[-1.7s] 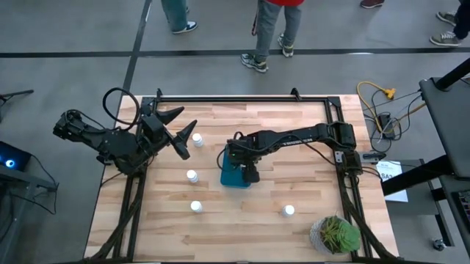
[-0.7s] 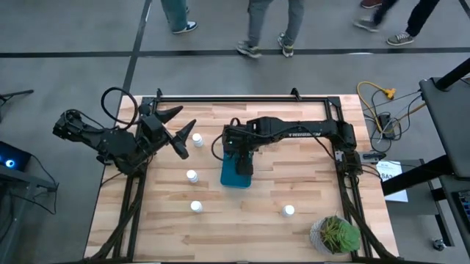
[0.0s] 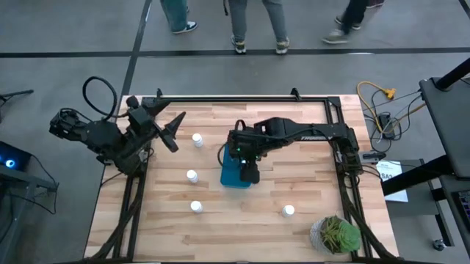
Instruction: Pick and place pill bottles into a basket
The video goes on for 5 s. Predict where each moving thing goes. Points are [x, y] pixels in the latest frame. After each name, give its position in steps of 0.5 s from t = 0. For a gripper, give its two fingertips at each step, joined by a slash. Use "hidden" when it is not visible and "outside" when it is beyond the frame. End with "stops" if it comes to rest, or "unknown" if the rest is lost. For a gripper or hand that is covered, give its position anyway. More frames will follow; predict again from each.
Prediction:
robot's left gripper: [173, 99]/[185, 111] [172, 98]/[184, 110] [178, 103]/[187, 115] [204, 153]/[201, 169] [203, 168]/[198, 184] [204, 168]/[199, 185] stops
robot's right gripper: [241, 168]/[242, 157] [247, 184]/[248, 173] [249, 191]/[252, 180] [256, 202]/[257, 190] [270, 214]/[270, 201] [281, 214]/[282, 203] [291, 218]/[291, 208] [289, 216]/[290, 206] [287, 214]/[288, 204] [289, 214]/[290, 205] [285, 220]/[286, 211]

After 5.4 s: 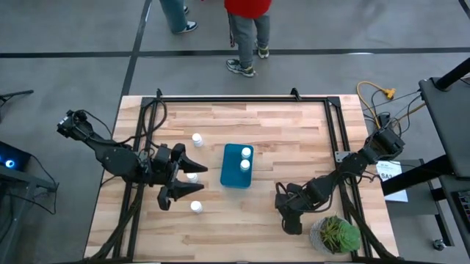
robot's left gripper: [207, 170]/[204, 185] [205, 166]/[202, 182] [189, 151]/[185, 167] [185, 140]/[183, 154] [189, 136]/[191, 150] [188, 132]/[191, 144] stops
robot's right gripper: [285, 220]/[285, 212] [279, 216]/[280, 209] [268, 203]/[270, 195] [259, 184]/[260, 176] [252, 173]/[253, 165] [243, 175]/[242, 168] [242, 180]/[242, 173] [244, 181]/[243, 174] [245, 183]/[244, 174] [245, 183]/[244, 173] [237, 175]/[237, 164]

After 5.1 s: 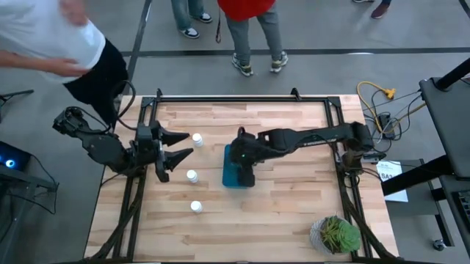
robot's left gripper: [189, 135]/[193, 148] [183, 136]/[185, 150] [173, 133]/[178, 147] [173, 132]/[178, 144] [180, 127]/[184, 140] [186, 132]/[190, 142] [191, 131]/[194, 141] [193, 129]/[197, 138] [196, 131]/[200, 140] [197, 133]/[200, 142] [195, 135]/[198, 141]
robot's right gripper: [234, 171]/[235, 159] [226, 156]/[229, 144] [223, 150]/[226, 138] [215, 145]/[220, 135] [210, 138]/[215, 126] [211, 132]/[216, 120] stops

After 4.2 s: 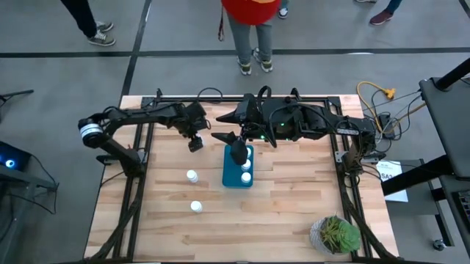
white pill bottle: [198, 140] [199, 137] [200, 134] [205, 134] [212, 141] [216, 148] [220, 153] [225, 156] [231, 157] [233, 155] [234, 153]
robot's left gripper: [197, 131]/[200, 141] [197, 133]/[200, 141] [196, 134]/[198, 140] [203, 125]/[205, 130] [212, 135]/[214, 142] [216, 145]/[217, 152] [219, 148]/[220, 155] [224, 150]/[225, 157] [231, 152]/[231, 159] [232, 149]/[232, 156] [232, 148]/[232, 155]
robot's right gripper: [213, 134]/[217, 121] [213, 132]/[217, 119] [213, 131]/[217, 118] [220, 121]/[225, 108] [235, 109]/[241, 96] [235, 111]/[241, 98] stops

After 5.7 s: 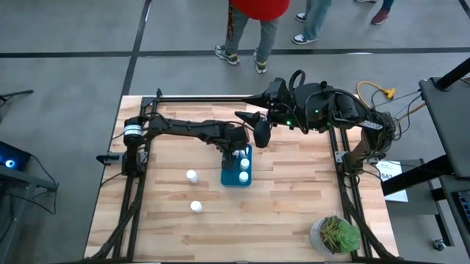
white pill bottle: [192, 176] [192, 176] [192, 176] [192, 176] [192, 176] [193, 176] [194, 176] [195, 176] [200, 174] [210, 171] [218, 168]
robot's left gripper: [233, 145]/[234, 156] [232, 141]/[233, 152] [222, 150]/[221, 162] [203, 159]/[202, 172] [194, 164]/[193, 176] [192, 167]/[192, 179] [193, 170]/[193, 182] [192, 170]/[193, 178] [196, 170]/[196, 177] [203, 166]/[204, 172] [219, 158]/[219, 165]

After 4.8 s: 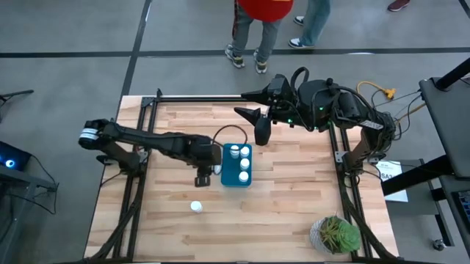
white pill bottle: [216, 169] [222, 166] [228, 164] stops
robot's left gripper: [213, 163]/[213, 169] [222, 156]/[222, 162] [226, 156]/[226, 163] [227, 158]/[227, 164] [228, 156]/[228, 166] [230, 153]/[230, 164] [221, 168]/[219, 180] [204, 192]/[200, 205] [196, 198]/[193, 210] [197, 201]/[195, 212] [199, 201]/[196, 212]

